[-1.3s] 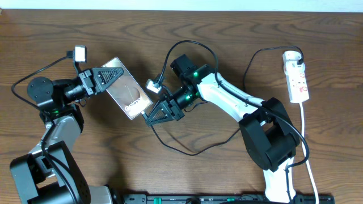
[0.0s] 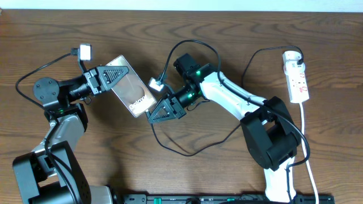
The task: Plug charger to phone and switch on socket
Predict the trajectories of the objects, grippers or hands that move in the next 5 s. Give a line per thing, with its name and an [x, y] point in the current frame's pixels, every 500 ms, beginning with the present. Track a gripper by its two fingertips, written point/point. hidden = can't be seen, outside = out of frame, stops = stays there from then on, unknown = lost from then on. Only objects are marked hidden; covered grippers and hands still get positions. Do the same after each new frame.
robot's right gripper: [150, 120]/[150, 120] [151, 119]/[151, 119] [155, 114]/[155, 114] [155, 120]/[155, 120] [151, 127]/[151, 127] [149, 125]/[149, 125] [147, 122]/[147, 122] [147, 122]/[147, 122] [147, 122]/[147, 122] [146, 121]/[146, 121] [149, 116]/[149, 116]

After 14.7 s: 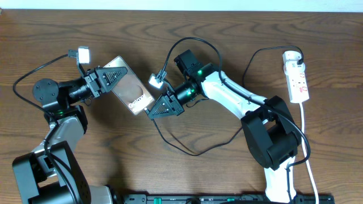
Galaxy smartphone: [128, 86] [128, 85] [128, 85] [128, 86] [122, 88] [115, 89] stops
black charger cable: [235, 135] [235, 135] [235, 135] [235, 135] [240, 141] [247, 146] [254, 142] [256, 142] [256, 142] [255, 142] [248, 142]
robot's left gripper: [126, 71]/[126, 71] [125, 70]/[126, 71] [125, 70]/[125, 70] [126, 72]/[126, 72] [121, 73]/[121, 73] [109, 73]/[109, 73] stops
robot's right gripper: [149, 115]/[149, 115] [149, 114]/[149, 114] [149, 114]/[149, 114] [149, 113]/[149, 113] [152, 112]/[152, 112] [189, 113]/[189, 113] [202, 117]/[202, 117] [200, 118]/[205, 117] [202, 118]/[202, 118] [197, 120]/[197, 120] [165, 131]/[165, 131]

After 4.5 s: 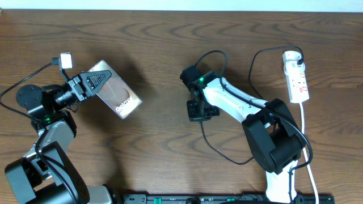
Galaxy smartphone: [115, 90] [115, 91] [116, 92] [119, 93] [123, 93] stops
black charger cable: [255, 142] [248, 142] [241, 143] [237, 142] [234, 139] stops
robot's left gripper: [109, 74]/[109, 74] [109, 74]/[109, 74] [110, 75]/[110, 75] [121, 77]/[121, 77] stops
robot's right gripper: [199, 120]/[199, 120] [166, 131]/[166, 131] [157, 126]/[157, 126] [149, 127]/[149, 127] [146, 127]/[146, 127] [147, 123]/[147, 123] [148, 120]/[148, 120] stops

